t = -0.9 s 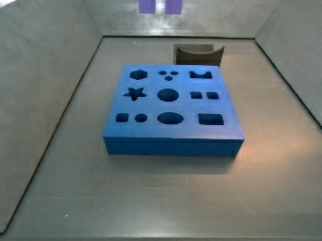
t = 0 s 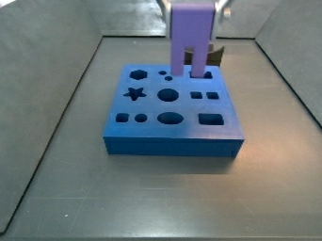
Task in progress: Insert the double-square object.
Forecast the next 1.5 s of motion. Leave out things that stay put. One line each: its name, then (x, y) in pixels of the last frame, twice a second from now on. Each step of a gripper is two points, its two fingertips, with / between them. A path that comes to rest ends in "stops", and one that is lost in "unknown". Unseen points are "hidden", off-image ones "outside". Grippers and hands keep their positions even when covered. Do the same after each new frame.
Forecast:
purple double-square peg: (191, 37) (202, 56) (207, 71) (206, 75)
robot gripper: (169, 39)/(213, 40) (183, 57)/(222, 58) (190, 72)/(226, 72) (188, 77)/(223, 77)

